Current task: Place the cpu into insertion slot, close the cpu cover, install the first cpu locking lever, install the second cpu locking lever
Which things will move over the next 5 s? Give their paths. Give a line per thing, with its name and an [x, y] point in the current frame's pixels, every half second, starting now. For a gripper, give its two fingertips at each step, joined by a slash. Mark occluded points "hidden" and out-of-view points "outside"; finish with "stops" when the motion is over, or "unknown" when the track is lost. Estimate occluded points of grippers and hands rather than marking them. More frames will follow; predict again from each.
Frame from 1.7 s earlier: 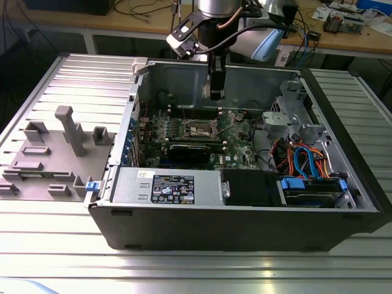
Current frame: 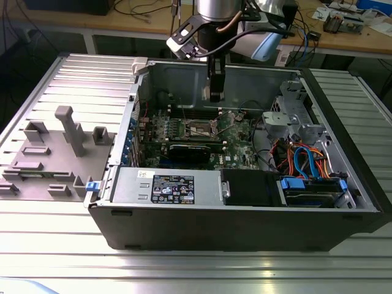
silver CPU chip: [213, 94] [213, 95] [212, 97] [211, 99] [209, 104] [208, 108] [207, 111] stops
gripper: [215, 100]/[214, 88] [214, 101]/[213, 89] [214, 101]/[213, 89] [213, 104]/[212, 92] [210, 109]/[208, 97] [208, 114]/[207, 102] [208, 117]/[206, 105] stops

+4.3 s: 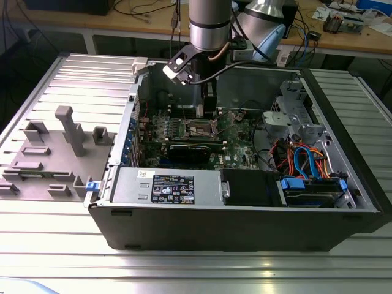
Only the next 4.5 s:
silver CPU chip: [207, 111] [206, 113] [205, 116] [204, 118] [203, 121] [203, 124] [202, 126] stops
gripper: [208, 117]/[206, 106] [207, 119]/[206, 107] [206, 121]/[205, 110] [204, 124]/[204, 113] [204, 127]/[203, 116] [203, 131]/[202, 119] [202, 133]/[201, 122] stops

